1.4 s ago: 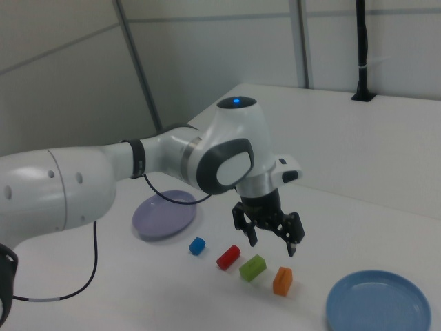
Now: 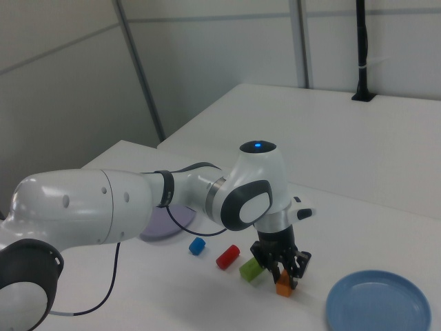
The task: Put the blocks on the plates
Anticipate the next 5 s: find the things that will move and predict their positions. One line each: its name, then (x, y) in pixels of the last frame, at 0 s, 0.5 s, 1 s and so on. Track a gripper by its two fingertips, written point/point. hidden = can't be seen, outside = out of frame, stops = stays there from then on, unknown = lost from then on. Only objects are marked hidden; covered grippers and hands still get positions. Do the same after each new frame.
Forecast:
orange block: (285, 283) (324, 289) (362, 296) (377, 298) (375, 298) stops
green block: (252, 268) (252, 268) (252, 268) (252, 268) (252, 268) (252, 268) (255, 266) (259, 264) (279, 270) (328, 291) (349, 302)
gripper: (294, 287)/(279, 283) (303, 265)/(290, 262) (374, 294)/(360, 288) (387, 300)/(367, 291) (360, 283)/(323, 269) (275, 259)/(243, 248) (274, 276)/(245, 265) (264, 277)/(250, 271) (288, 262)/(277, 257) (355, 303)/(342, 295) (360, 303)/(335, 289)

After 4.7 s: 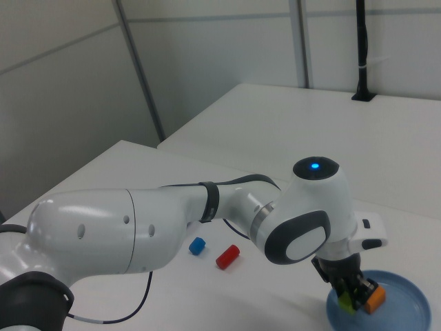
green block: (349, 299) (349, 305) (349, 309) stops
red cylinder block: (227, 257) (227, 257) (227, 257) (225, 257) (224, 257) (208, 246) (184, 227) (166, 214) (168, 220) stops
gripper: (358, 307)/(344, 299) (349, 283)/(317, 267) (256, 251)/(227, 239) (241, 261)/(219, 252) (233, 263)/(220, 258) (228, 254)/(218, 250) (184, 210)/(175, 208) (171, 219)/(163, 218) (174, 219)/(153, 215) (183, 231)/(159, 225) (214, 250)/(190, 241)

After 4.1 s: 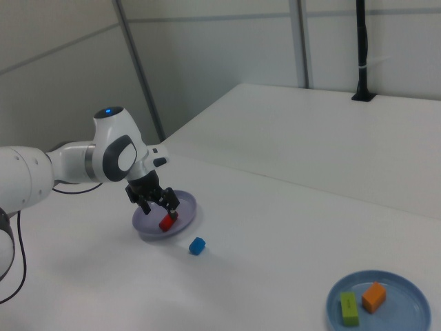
small blue block: (197, 246) (197, 246) (197, 246) (191, 233) (183, 216) (168, 208) (152, 213) stops
gripper: (173, 218)/(150, 213) (192, 238)/(168, 231) (213, 251)/(189, 242) (208, 253)/(194, 247) (207, 234)/(197, 230) (169, 206)/(159, 204) (161, 212)/(148, 210) (168, 201)/(143, 197) (186, 200)/(160, 193) (198, 198)/(171, 189) (200, 200)/(172, 191)

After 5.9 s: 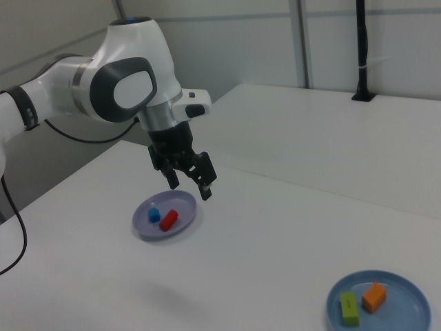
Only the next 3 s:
gripper: (207, 198)/(178, 188) (210, 199)/(181, 189) (217, 202)/(187, 191) stops

